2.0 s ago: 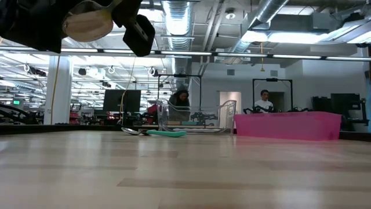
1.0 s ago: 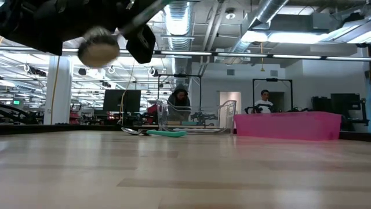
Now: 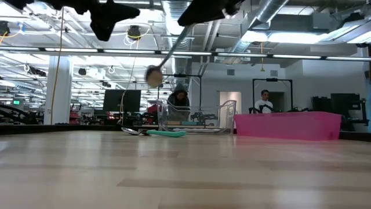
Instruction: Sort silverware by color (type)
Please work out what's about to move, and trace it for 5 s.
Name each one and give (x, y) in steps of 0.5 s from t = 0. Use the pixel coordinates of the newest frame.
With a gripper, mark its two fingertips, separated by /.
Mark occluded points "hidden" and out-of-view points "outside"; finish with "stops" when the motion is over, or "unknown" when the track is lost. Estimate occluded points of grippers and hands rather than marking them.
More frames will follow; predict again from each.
metal spoon with grey handle: (167, 56) (190, 63) (211, 86) (215, 107) (218, 111) (214, 110) (211, 108) (213, 115) stops
robot's left gripper: (139, 11)/outside (130, 28)/(127, 13) (126, 42)/(125, 31) (124, 48)/(124, 39) (125, 48)/(125, 39) (125, 48)/(125, 40) (125, 48)/(125, 40) (124, 48)/(125, 40) (122, 52)/(123, 44) stops
robot's right gripper: (181, 22)/(183, 22) (190, 38)/(192, 38) (209, 66)/(210, 66) (210, 89)/(212, 89) (212, 92)/(214, 91) (207, 91)/(209, 91) (200, 88)/(203, 88) (192, 83)/(198, 83) (213, 93)/(217, 92) (218, 94)/(221, 93) (222, 94)/(225, 93)

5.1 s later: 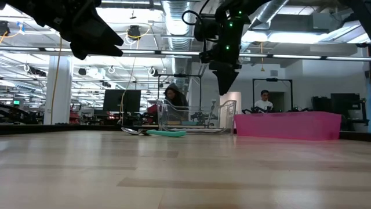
robot's right gripper: (222, 95)/(225, 93) (218, 99)/(221, 97) (199, 90)/(202, 89) (211, 96)/(214, 94) (211, 92)/(214, 89) (221, 96)/(224, 93) (193, 93)/(196, 92) (198, 91)/(199, 89) (214, 98)/(215, 95) (197, 99)/(200, 96) (211, 87)/(211, 85)

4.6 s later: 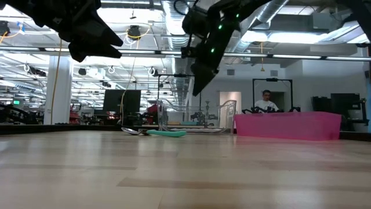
metal spoon with grey handle: (207, 116) (206, 116) (204, 117) (201, 117) (201, 117) (201, 117) (201, 118) (195, 125) (194, 129) stops
robot's left gripper: (120, 55)/(121, 45) (119, 57)/(120, 48) (119, 57)/(120, 48) (119, 57)/(120, 48) (119, 57)/(120, 48) (119, 57)/(120, 48) (119, 57)/(120, 48) (119, 57)/(120, 48) (119, 57)/(120, 48) (126, 73)/(129, 70) (155, 92)/(154, 93)
robot's right gripper: (194, 94)/(196, 92) (215, 92)/(215, 91) (204, 100)/(204, 100) (203, 93)/(203, 93) (192, 93)/(192, 92) (202, 95)/(202, 95) (193, 103)/(193, 103) (186, 93)/(186, 93) (189, 85)/(189, 85) (213, 26)/(213, 26) (248, 9)/(245, 12)

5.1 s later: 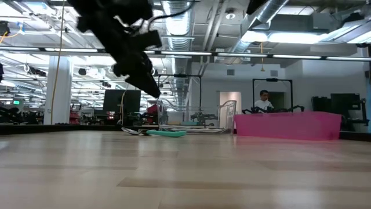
metal spoon with green handle: (155, 132) (155, 132) (155, 132) (155, 132) (155, 132) (155, 132) (155, 132) (155, 132) (156, 132) (157, 132) (148, 134)
robot's left gripper: (158, 94)/(157, 97) (169, 120)/(165, 124) (166, 123)/(161, 126) (153, 119)/(146, 121) (141, 46)/(133, 40) outside outside outside outside outside outside
robot's right gripper: (252, 10)/(249, 14) (269, 9)/(264, 14) (270, 8)/(265, 13) (257, 1)/(253, 6) (197, 46)/(197, 48) (180, 109)/(185, 109) (174, 123)/(180, 122) (176, 135)/(183, 133) (180, 136)/(185, 135) (181, 137)/(184, 137) (174, 139)/(177, 139)

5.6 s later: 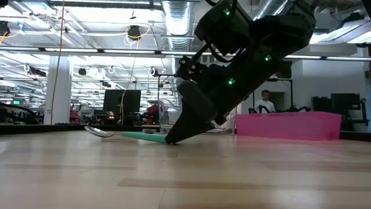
metal spoon with green handle: (134, 135) (127, 122) (125, 104) (167, 95) (219, 87) (271, 80) (289, 103) (301, 109) hidden hidden hidden
robot's right gripper: (170, 139)/(173, 139) (160, 125)/(164, 126) (152, 103)/(157, 106) (198, 67)/(202, 70) (259, 67)/(264, 67) (287, 76)/(292, 74) (307, 93)/(310, 89) (317, 105)/(321, 103) (309, 112)/(313, 112) (307, 124)/(312, 122) (300, 123)/(308, 121)

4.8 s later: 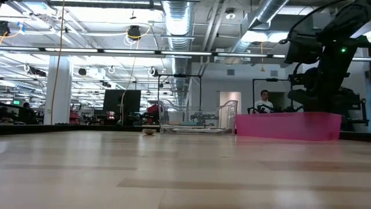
robot's left gripper: outside outside outside outside outside outside outside (35, 29)/(5, 4) outside outside outside
robot's right gripper: (306, 125)/(312, 124) (289, 113)/(299, 112) (272, 84)/(279, 86) (273, 25)/(277, 34) outside outside outside outside outside outside/(198, 6) outside/(198, 15)

